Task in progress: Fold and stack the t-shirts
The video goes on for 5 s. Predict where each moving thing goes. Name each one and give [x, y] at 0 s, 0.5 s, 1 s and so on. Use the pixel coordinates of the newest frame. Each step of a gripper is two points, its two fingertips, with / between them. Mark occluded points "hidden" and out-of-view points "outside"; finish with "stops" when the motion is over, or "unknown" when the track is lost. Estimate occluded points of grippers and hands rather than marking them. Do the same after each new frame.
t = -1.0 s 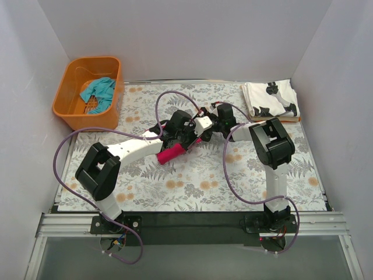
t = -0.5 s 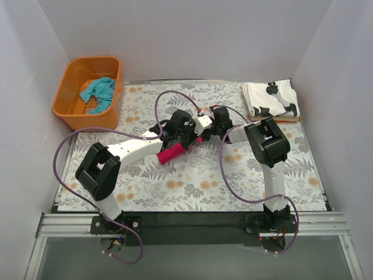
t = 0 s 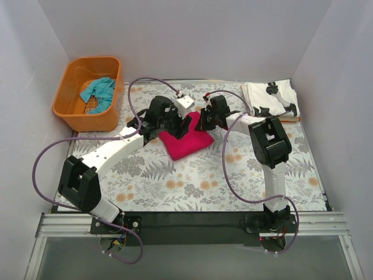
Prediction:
red t-shirt: [186, 137] [208, 121] [229, 106] [245, 93] [251, 86] [258, 86] [265, 91] [269, 94] stops
robot's left gripper: [181, 124]/[189, 131] [174, 123]/[189, 137] [171, 128]/[187, 141] [171, 128]/[187, 141] [171, 128]/[187, 141] [171, 128]/[187, 141] [172, 129]/[188, 142] [173, 132]/[188, 145] [172, 125]/[188, 136] [158, 113]/[176, 119] [157, 116]/[175, 121]
robot's right gripper: [196, 128]/[197, 128] [224, 105]/[225, 105] [244, 87]/[246, 87] [247, 80]/[249, 79] [257, 73]/[258, 72] [262, 69]/[263, 69] [276, 76]/[277, 76] [282, 85]/[283, 84] [280, 91]/[299, 82] [293, 63]/[320, 54] [283, 77]/[286, 76]

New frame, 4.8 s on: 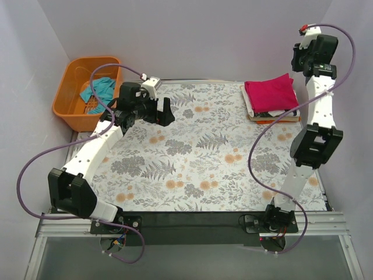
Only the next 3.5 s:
robot's left gripper: [157, 113]/[175, 118] [156, 121]/[174, 125] [156, 122]/[174, 127] [157, 127]/[174, 131] [157, 127]/[175, 130] [157, 127]/[175, 131] [158, 131]/[175, 134] [154, 120]/[171, 121]
robot's right gripper: [292, 62]/[297, 61] [285, 83]/[286, 83] [293, 76]/[295, 76] [297, 64]/[298, 64] [286, 73]/[287, 73] [287, 78]/[289, 78] [289, 82]/[290, 82] [288, 65]/[311, 64]

